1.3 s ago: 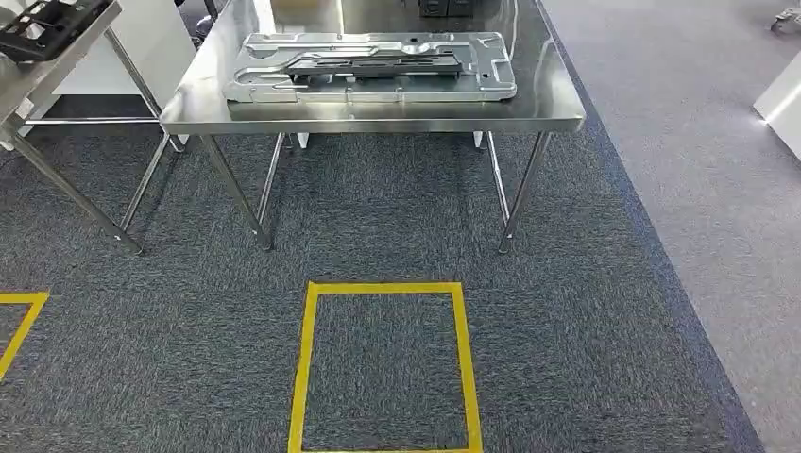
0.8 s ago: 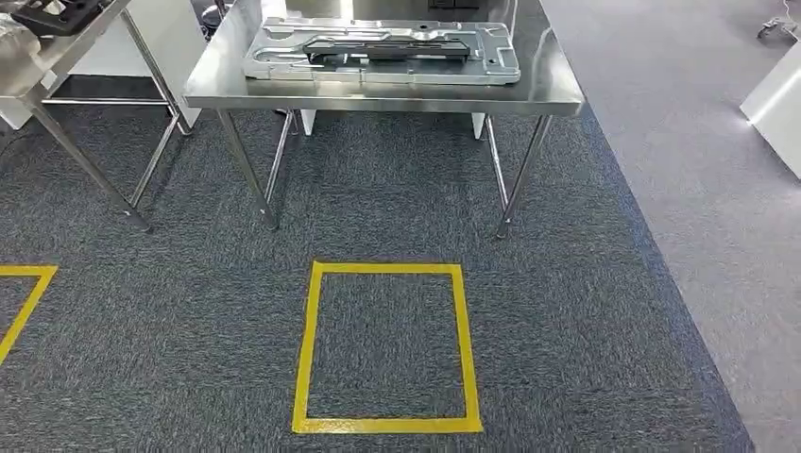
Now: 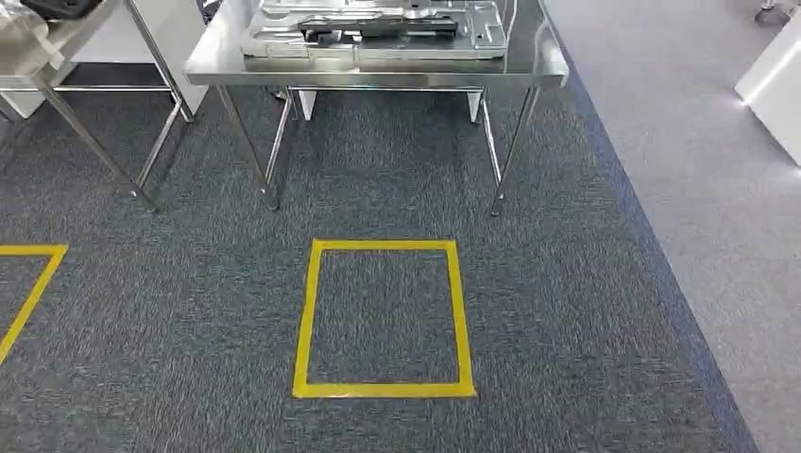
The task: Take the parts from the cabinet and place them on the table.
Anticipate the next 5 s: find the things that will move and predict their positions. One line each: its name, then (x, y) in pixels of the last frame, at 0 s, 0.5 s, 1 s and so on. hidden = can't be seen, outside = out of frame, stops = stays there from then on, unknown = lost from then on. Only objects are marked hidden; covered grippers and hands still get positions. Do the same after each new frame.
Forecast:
black plastic slotted part: (378, 25) (395, 22) (422, 23) (504, 27) (593, 32) (652, 33) hidden hidden hidden hidden hidden

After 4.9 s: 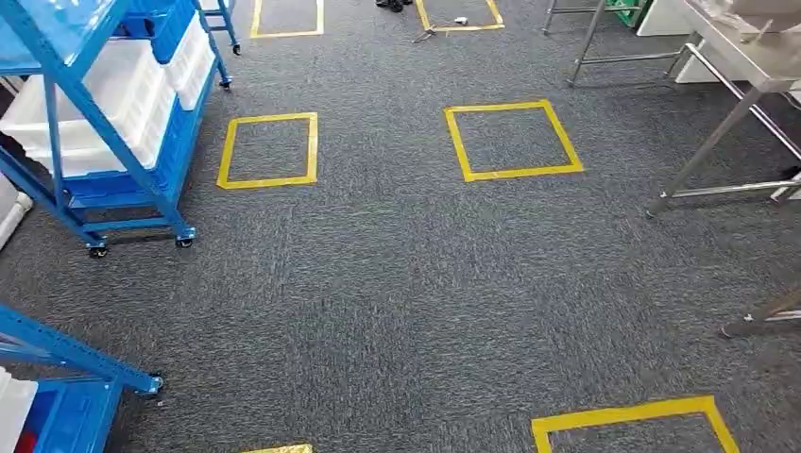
black plastic slotted part: hidden hidden hidden (14, 263) (46, 242) (86, 216) (138, 190) (209, 159) (263, 144) (296, 138) (330, 132)

